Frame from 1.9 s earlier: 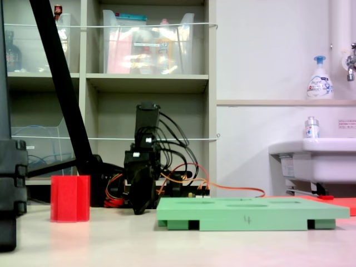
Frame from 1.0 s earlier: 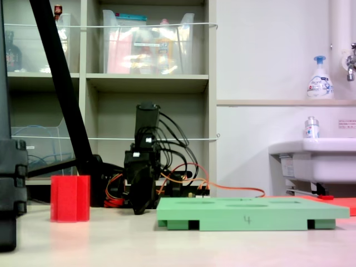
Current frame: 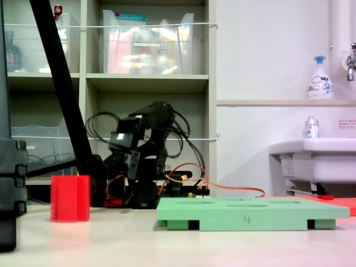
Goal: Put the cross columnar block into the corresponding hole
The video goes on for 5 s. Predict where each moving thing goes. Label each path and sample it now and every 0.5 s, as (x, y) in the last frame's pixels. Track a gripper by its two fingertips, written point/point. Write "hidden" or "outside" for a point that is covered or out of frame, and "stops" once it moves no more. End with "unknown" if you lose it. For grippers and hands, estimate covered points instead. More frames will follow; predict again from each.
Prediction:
red cross-shaped block: (70, 199) (70, 199) (70, 199) (70, 199) (70, 199) (70, 199) (71, 198) (73, 197) (82, 192) (132, 178) (181, 164)
black robot gripper: (92, 189)/(126, 204) (104, 140)/(134, 145) (84, 128)/(129, 146) (63, 126)/(115, 154) (47, 147)/(104, 175) (40, 168)/(97, 190) (41, 186)/(93, 195) (50, 186)/(95, 189) (62, 182)/(103, 185) (113, 170)/(153, 172) (163, 157)/(203, 158)

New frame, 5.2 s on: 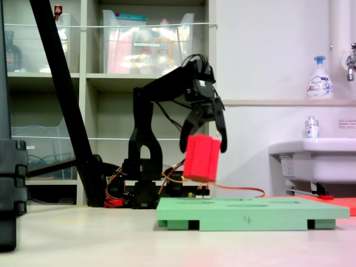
red cross-shaped block: (201, 158) (217, 172) (230, 177) (235, 180) (236, 188) (234, 195) stops
black robot gripper: (183, 152)/(223, 152) (198, 164)/(238, 166) (210, 168)/(250, 170) (215, 172)/(255, 174) (213, 172)/(256, 176) (193, 138)/(250, 148) (146, 82)/(165, 85) (140, 153)/(145, 154) (141, 206)/(144, 206) (141, 214)/(144, 214) (141, 214)/(144, 214)

